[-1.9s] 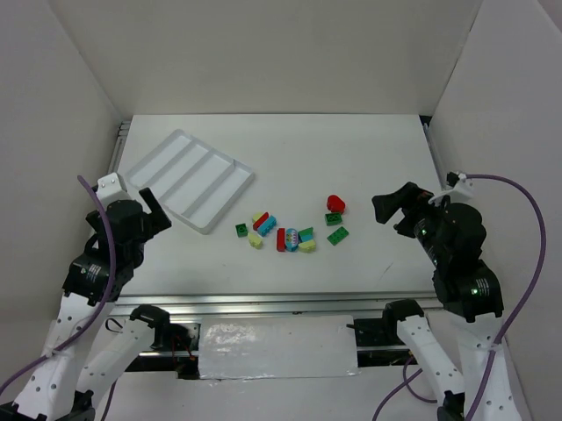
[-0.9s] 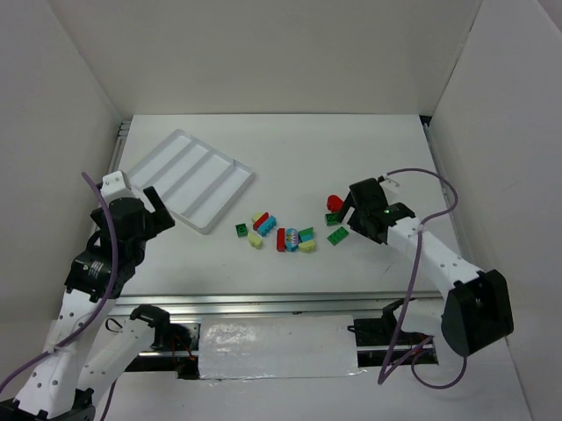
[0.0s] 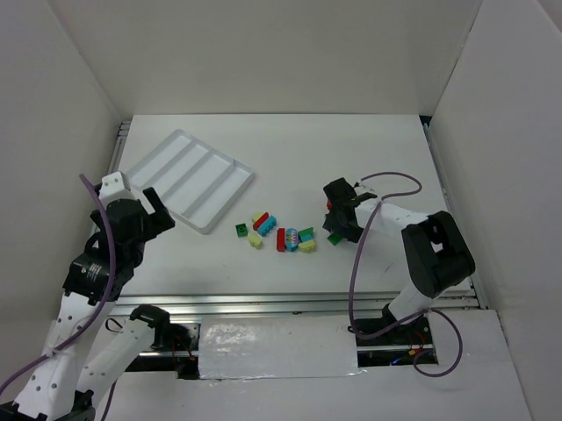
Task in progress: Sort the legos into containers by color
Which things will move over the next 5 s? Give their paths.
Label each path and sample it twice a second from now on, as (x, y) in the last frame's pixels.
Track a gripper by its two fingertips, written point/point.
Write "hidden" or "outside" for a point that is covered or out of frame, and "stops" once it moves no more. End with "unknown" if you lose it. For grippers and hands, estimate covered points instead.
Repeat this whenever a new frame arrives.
long green brick: (338, 236) (341, 240) (331, 233) (282, 246) (253, 246) (247, 239) (224, 223) (212, 204) stops
robot's left gripper: (132, 221)/(165, 208) (130, 221)/(163, 207) (133, 221)/(166, 208) (205, 219)/(226, 210) (231, 235)/(244, 227) (244, 233)/(246, 232) (219, 215)/(223, 213) (206, 193)/(210, 191) (202, 197)/(218, 191) (184, 192)/(211, 178) (145, 206)/(178, 193)
robot's right gripper: (332, 231)/(350, 239) (337, 237)/(347, 241) (336, 236)/(346, 240) (274, 249)/(283, 243) (251, 250)/(258, 241) (243, 242)/(250, 234) (253, 237)/(276, 220) (274, 243)/(297, 227) (276, 247)/(299, 231) (260, 240)/(287, 231) (230, 228)/(250, 223)

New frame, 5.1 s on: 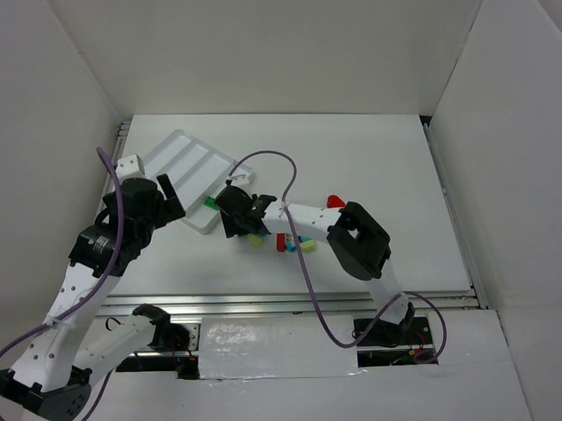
small square green brick: hidden (241, 231) hidden hidden hidden (212, 202) stops
robot's left gripper: (142, 212)/(176, 200) (139, 224)/(172, 212) (141, 222)/(175, 212) (143, 221)/(176, 211) (146, 222)/(180, 213) (146, 221)/(180, 213) (147, 221)/(180, 212) (149, 221)/(182, 212) stops
robot's right gripper: (232, 230)/(251, 225) (233, 230)/(246, 226) (236, 231)/(246, 228) (208, 204)/(219, 202) (208, 196)/(218, 194) (203, 193)/(230, 189) (306, 178)/(336, 184) (327, 209)/(354, 219) (318, 213)/(346, 217) (319, 217)/(339, 219) (318, 221)/(334, 222)

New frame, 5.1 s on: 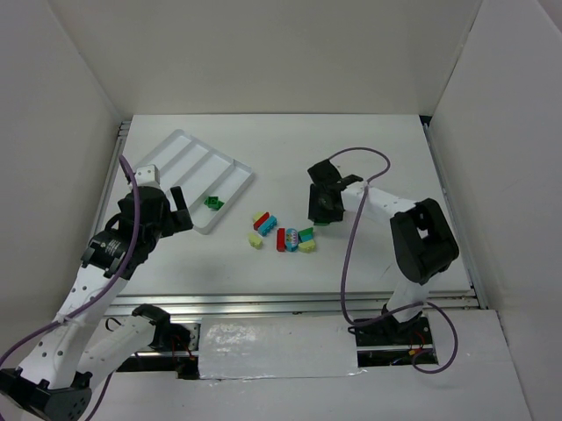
small square green brick: (212, 202) (212, 202) (210, 207) (208, 210) (206, 213) hidden hidden hidden hidden (205, 214) (205, 214)
medium green brick: (321, 220) (250, 187) (232, 187) (227, 187) (231, 185) stops
small lime brick: (255, 240) (255, 240) (255, 240) (255, 240) (255, 240) (255, 240) (255, 240) (255, 240) (238, 235) (182, 183) (182, 189)
robot's left gripper: (153, 220)/(186, 213) (151, 220)/(184, 212) (151, 220)/(184, 212) (151, 220)/(184, 212) (152, 224)/(185, 214) (220, 235)/(247, 224) (238, 237)/(259, 227) (242, 243)/(256, 236) (236, 237)/(243, 233) (172, 182)/(177, 176) (173, 190)/(182, 181)
robot's right gripper: (314, 219)/(329, 220) (244, 184)/(259, 184) (216, 187)/(231, 189) (223, 187)/(248, 188) (276, 221)/(305, 218) (315, 208)/(348, 212) (325, 218)/(356, 222) (324, 224)/(356, 225) (323, 224)/(354, 225) (321, 226)/(352, 226) (318, 228)/(350, 227)

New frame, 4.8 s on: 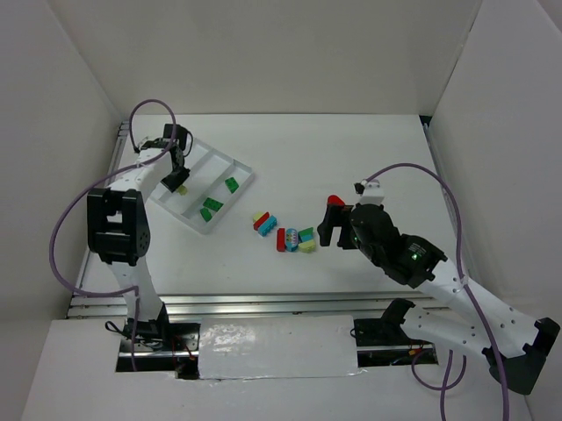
green rectangular brick: (306, 232) (306, 232) (306, 232) hidden hidden hidden hidden (286, 225) (277, 232) (270, 231) (249, 209)
small blue brick: (306, 239) (306, 239) (306, 239) hidden (311, 231) (310, 231) (310, 233) (297, 233) hidden hidden (278, 243)
robot's left gripper: (173, 189)/(178, 184) (167, 193)/(186, 173) (178, 184)/(205, 169) (177, 222)/(206, 215) (179, 222)/(208, 216) (180, 222)/(209, 216) (183, 223)/(212, 217) (212, 217)/(235, 210) (255, 230)/(273, 226) (273, 234)/(280, 232) (256, 215)/(264, 213)
robot's right gripper: (319, 228)/(351, 227) (311, 231)/(342, 229) (299, 244)/(328, 242) (302, 234)/(323, 234) (300, 226)/(322, 227) (303, 228)/(318, 228) (305, 232)/(315, 232) (292, 221)/(303, 218) (271, 244)/(278, 235) (271, 246)/(278, 236) (273, 250)/(279, 241)

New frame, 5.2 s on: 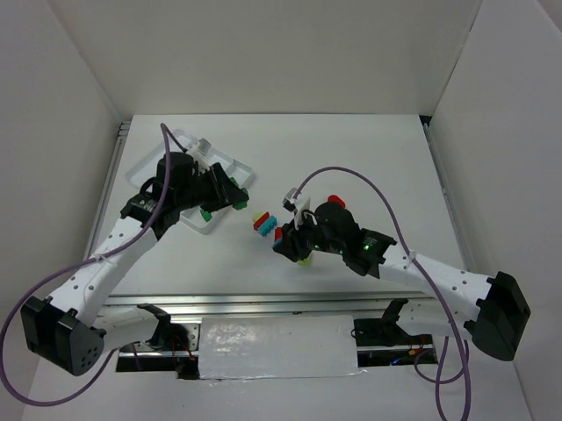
green rectangular brick: (240, 199) (218, 188) (225, 190) stops
small blue brick: (278, 243) (282, 239) (285, 240) (285, 237) (283, 230) (276, 227) (266, 226) (268, 221) (269, 218) hidden (175, 163)
robot's left gripper: (238, 199)/(247, 195) (212, 188)/(223, 184) (208, 195)/(228, 186) (223, 196)/(245, 187) (248, 214)/(257, 236) (264, 209)/(277, 239) (274, 208)/(284, 234) (277, 220)/(281, 231) (260, 197)/(268, 204) (171, 145)/(178, 141) (167, 164)/(174, 160)
robot's right gripper: (274, 248)/(281, 240) (277, 245)/(285, 237) (281, 245)/(288, 238) (279, 244)/(286, 237) (279, 228)/(283, 225) (270, 226)/(273, 229) (264, 225)/(268, 229) (266, 222)/(269, 227) (299, 196)/(303, 208) (311, 207)/(323, 214) (307, 215)/(323, 222)

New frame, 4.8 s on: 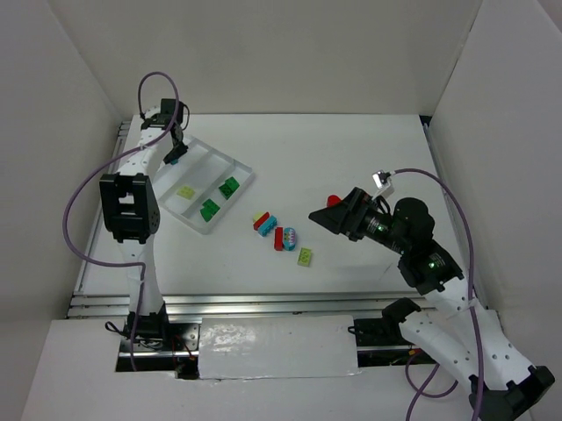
long red brick: (278, 239) (278, 239) (278, 239) (278, 239) (280, 238) (261, 229) (250, 232) hidden (252, 231) (254, 236) (255, 242)
blue oval printed brick: (289, 239) (289, 239) (289, 239) (289, 239) (290, 237) hidden hidden hidden (265, 224) (267, 228) (269, 232)
robot's left gripper: (168, 162)/(175, 157) (163, 172)/(185, 159) (156, 171)/(180, 154) (163, 199)/(192, 188) (166, 219)/(195, 211) (204, 222)/(225, 212) (230, 219)/(242, 209) (251, 226)/(256, 223) (252, 224)/(258, 222) (260, 222)/(262, 225) (261, 227)/(261, 232)
robot's right gripper: (311, 213)/(325, 219) (302, 216)/(319, 223) (275, 224)/(304, 227) (275, 234)/(303, 234) (277, 240)/(297, 240) (256, 233)/(276, 225) (246, 239)/(264, 228) (243, 236)/(262, 225) (245, 241)/(270, 227) (269, 245)/(275, 231) (267, 238)/(268, 232)

